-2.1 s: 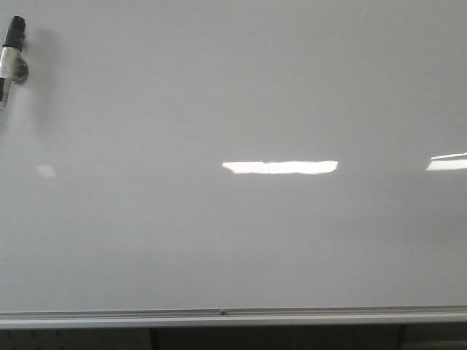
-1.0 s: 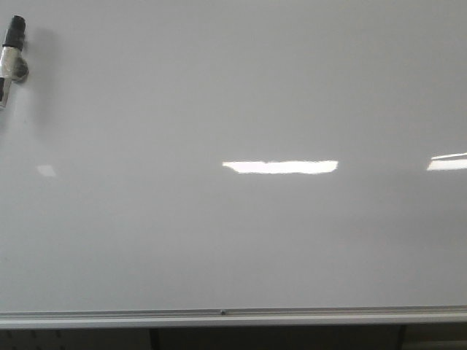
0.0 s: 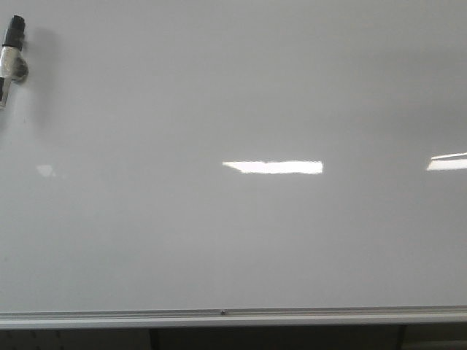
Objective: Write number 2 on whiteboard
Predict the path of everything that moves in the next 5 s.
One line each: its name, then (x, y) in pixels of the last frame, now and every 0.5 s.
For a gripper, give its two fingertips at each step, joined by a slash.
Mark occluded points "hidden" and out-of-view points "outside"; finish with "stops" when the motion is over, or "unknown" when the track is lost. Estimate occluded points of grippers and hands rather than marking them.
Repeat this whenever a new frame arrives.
black and white marker with taped magnet: (9, 66) (9, 66) (9, 66) (9, 66) (9, 66) (9, 66) (12, 53) (18, 20) (78, 18) (182, 41) (225, 37)
left gripper: outside outside outside outside (26, 48)/(34, 89) (34, 61)/(26, 98) (30, 52)/(16, 82) (17, 25)/(8, 45) (60, 41)/(59, 43) (158, 86)/(164, 67) (200, 86)/(208, 66)
right gripper: outside outside outside outside outside outside outside outside outside (393, 28)/(357, 9) (323, 29)/(295, 13)

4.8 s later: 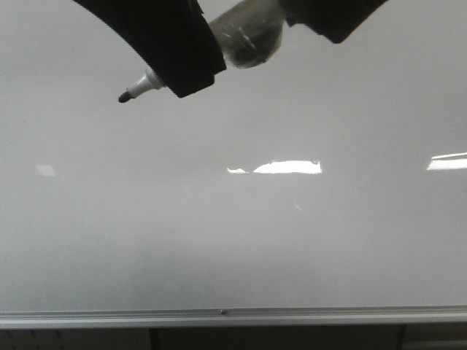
black and white marker with taped magnet: (221, 39) (230, 36) (253, 29) (349, 10) (409, 13) (389, 27) (373, 39) (363, 36) (350, 33) (352, 60) (338, 96)
left gripper: (197, 86)/(204, 67) (205, 85)/(213, 65) (213, 71)/(223, 50) outside outside outside outside outside outside outside outside
right gripper: (328, 34)/(295, 15) (316, 23)/(295, 10) (312, 18)/(296, 9) outside outside outside (403, 34)/(416, 48) (386, 32)/(397, 45) (366, 31)/(373, 43) (364, 56)/(376, 75) (351, 95)/(365, 117)

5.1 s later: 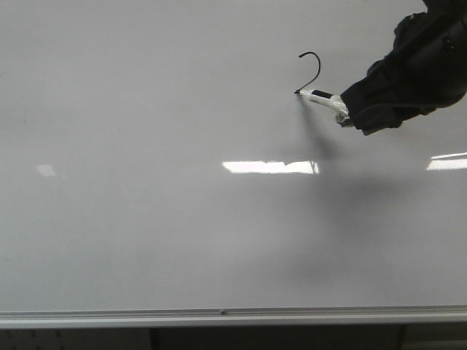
black and white marker with taped magnet: (335, 103) (384, 76) (434, 50) (418, 35) (390, 11) (390, 11) (391, 11) hidden hidden hidden hidden

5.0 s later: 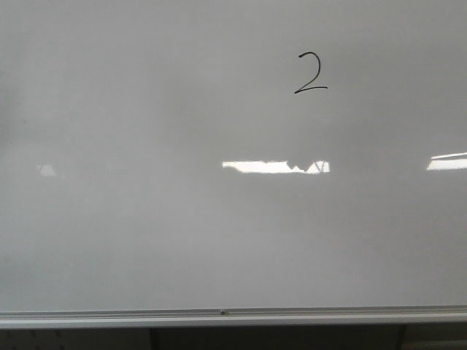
black and white marker with taped magnet: hidden (2, 60) (5, 71) (8, 81) (9, 85) stops

